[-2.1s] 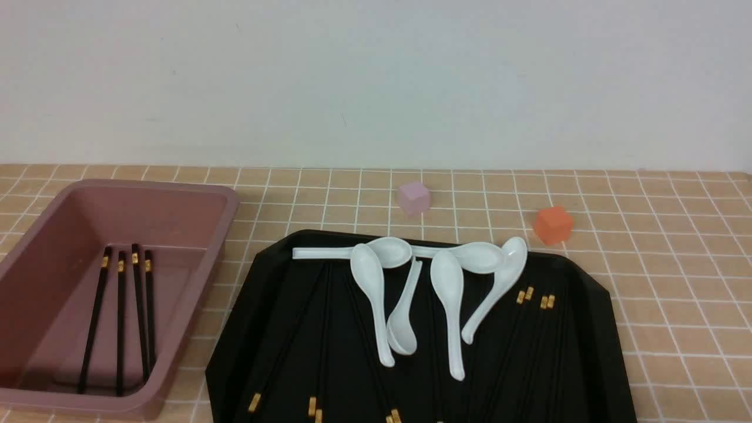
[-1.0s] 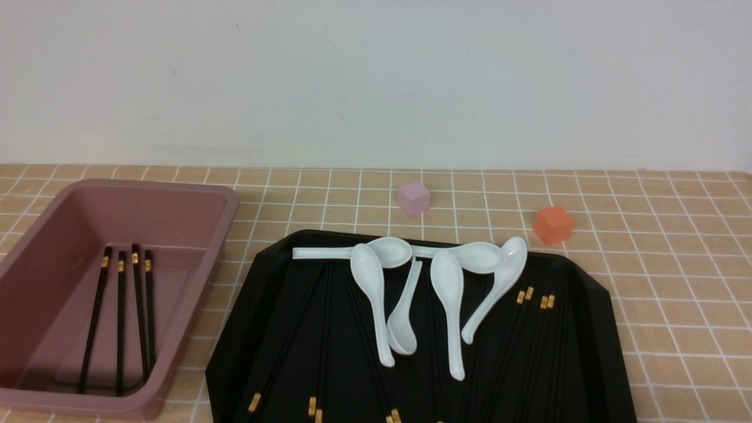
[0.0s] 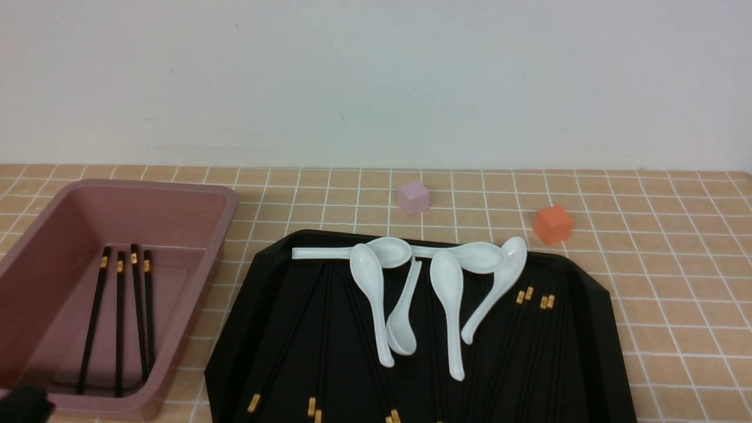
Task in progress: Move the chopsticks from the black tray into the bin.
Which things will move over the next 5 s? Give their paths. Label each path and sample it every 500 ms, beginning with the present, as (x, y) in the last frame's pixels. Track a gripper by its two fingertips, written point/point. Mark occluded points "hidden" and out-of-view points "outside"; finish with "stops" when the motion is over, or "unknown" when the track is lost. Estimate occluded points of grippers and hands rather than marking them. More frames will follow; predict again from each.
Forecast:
black chopstick with gold band: (288, 337) (288, 337) (288, 337) (288, 337) (288, 337) (288, 337) (290, 338) (285, 342) (277, 345) stops
robot's left gripper: (44, 408)/(38, 401) (111, 358)/(111, 358) (238, 384)/(238, 384) (261, 364)/(290, 367) (276, 334)/(305, 342) (287, 325)/(311, 333) (292, 328)/(311, 334) (297, 337)/(305, 339) (292, 347)/(292, 347) (291, 322)/(294, 322) (277, 345)/(304, 343)

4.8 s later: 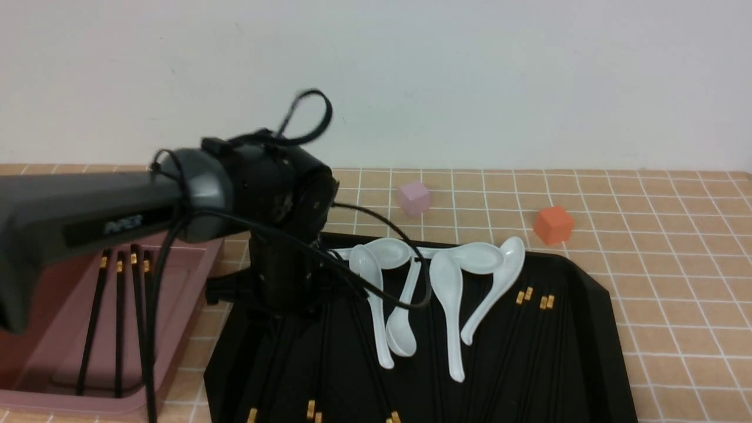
black chopstick with gold band: (275, 345) (270, 344) (266, 337) (266, 333) (269, 333) (273, 335) (272, 335) (271, 335) (270, 335) (273, 334) (289, 332)
robot's left gripper: (279, 329)/(302, 327) (278, 347)/(305, 345) (275, 344)/(302, 340) (270, 338)/(297, 334) (263, 320)/(290, 316) (274, 329)/(300, 324) (265, 350)/(291, 344) (255, 384)/(279, 382) (253, 400)/(277, 398) (259, 400)/(283, 400) (299, 393)/(323, 390)

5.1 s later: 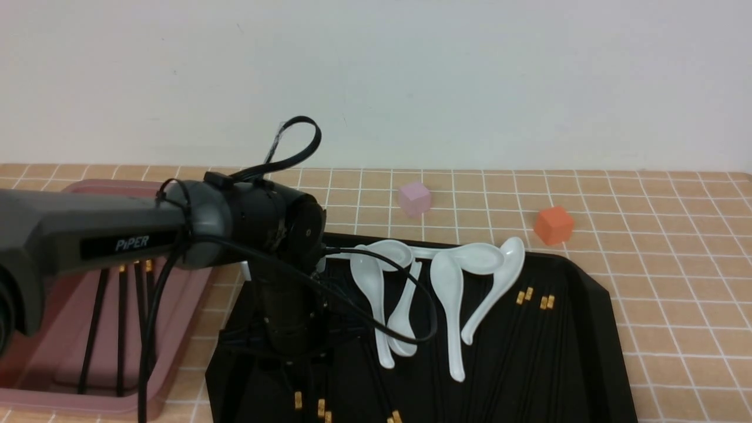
black chopstick with gold band: (293, 331) (294, 331) (294, 331) (297, 329) (290, 326) (272, 304) (239, 263) (112, 231) (95, 275) (103, 314) (105, 322)
robot's left gripper: (299, 393)/(323, 390) (298, 395)/(321, 393) (293, 392)/(316, 390) (299, 389)/(309, 388) (297, 380)/(308, 379) (276, 357)/(287, 356) (250, 303)/(262, 301) (62, 270)/(75, 267) (94, 313)/(107, 310) (76, 304)/(106, 295) (58, 219)/(58, 219)

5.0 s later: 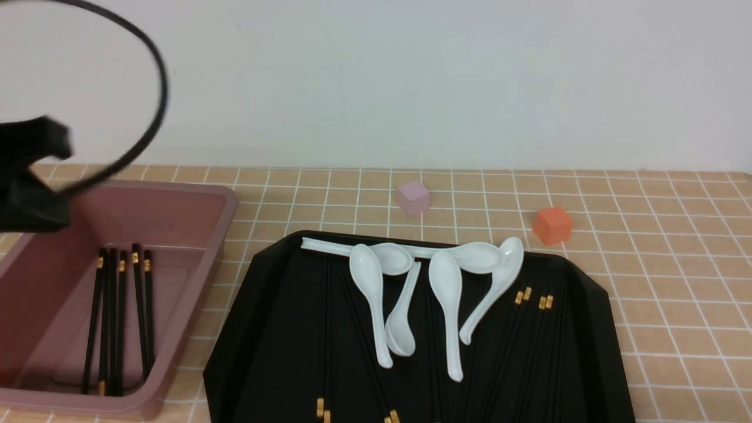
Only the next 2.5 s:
robot's left gripper: (58, 219)/(58, 219) (27, 329)/(27, 329) (13, 346)/(13, 346) outside outside outside

